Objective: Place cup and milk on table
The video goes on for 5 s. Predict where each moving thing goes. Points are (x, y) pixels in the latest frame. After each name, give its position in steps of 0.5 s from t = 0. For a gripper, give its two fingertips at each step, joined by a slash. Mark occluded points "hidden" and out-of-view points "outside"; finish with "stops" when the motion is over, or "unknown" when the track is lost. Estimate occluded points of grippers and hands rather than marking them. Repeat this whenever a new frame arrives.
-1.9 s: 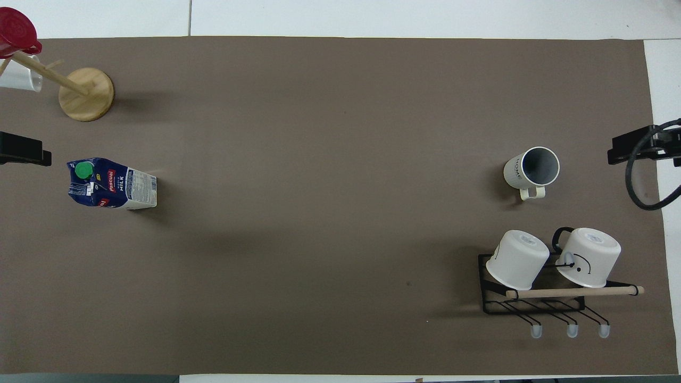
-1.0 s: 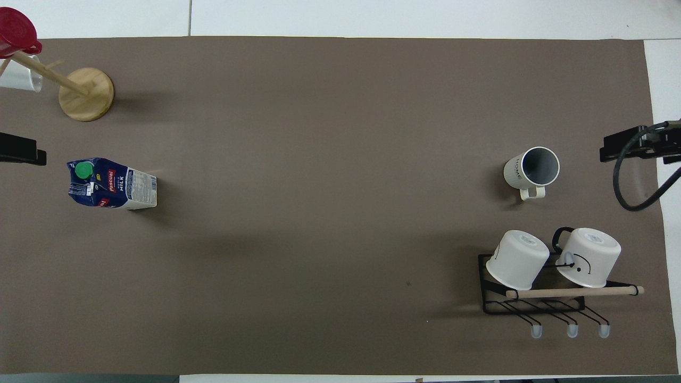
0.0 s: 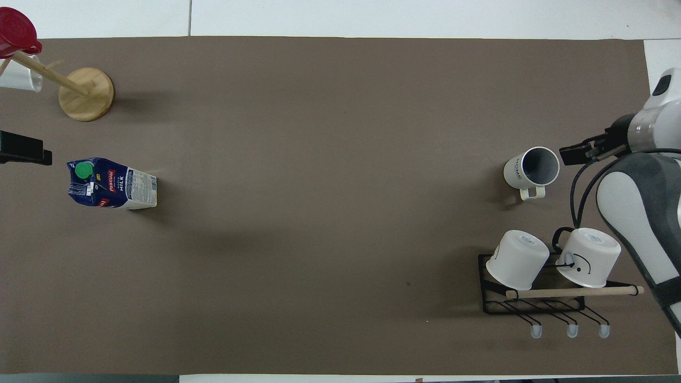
white mug with dark interior: (531, 171) (531, 171) (531, 171) (529, 169) (503, 151) (421, 160) (391, 178) (389, 187) stops
blue milk carton: (112, 184) (112, 184) (112, 184) (112, 184) (111, 184) (105, 180) (108, 169) (152, 157) (237, 165) (307, 173) hidden
robot's left gripper: (44, 157)/outside (74, 155)/(22, 160) (103, 165)/(56, 169) (109, 165)/(63, 171) (110, 168)/(65, 173) (97, 168)/(77, 171) (72, 156)/(49, 158) (141, 142)/(117, 145) (236, 147)/(214, 153) (310, 157)/(290, 164) (351, 166)/(331, 172)
robot's right gripper: (605, 134)/(563, 152) (578, 142)/(540, 158) (565, 149)/(536, 162) (547, 157)/(543, 159) (525, 140)/(523, 141) (422, 162)/(419, 162) (415, 175)/(413, 175) (407, 183)/(405, 183) (413, 182)/(398, 183) (490, 151)/(444, 148) (609, 146)/(556, 144)

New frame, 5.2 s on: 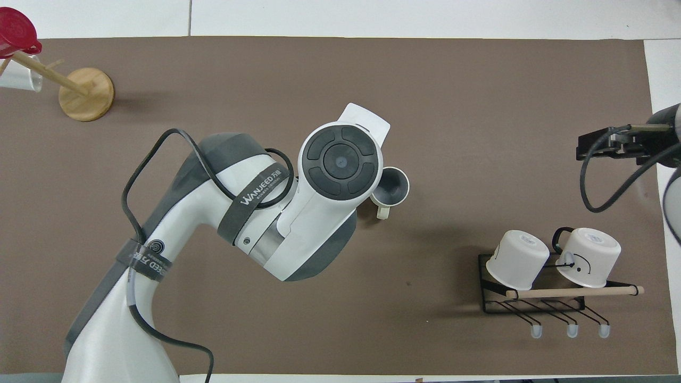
robot's left gripper: (348, 171)/(328, 177) (351, 180)/(331, 186) (351, 183)/(331, 188) (353, 182)/(333, 187) (365, 177)/(321, 188) (309, 163)/(257, 179) (184, 137)/(131, 148) (70, 142)/(9, 150) (51, 157)/outside (35, 160)/outside (26, 163)/outside
robot's right gripper: (638, 158)/(581, 154) outside/(620, 158) (670, 162)/(607, 157) (670, 160)/(607, 155) (673, 157)/(609, 152) (671, 155)/(607, 151) (662, 159)/(598, 156) stops

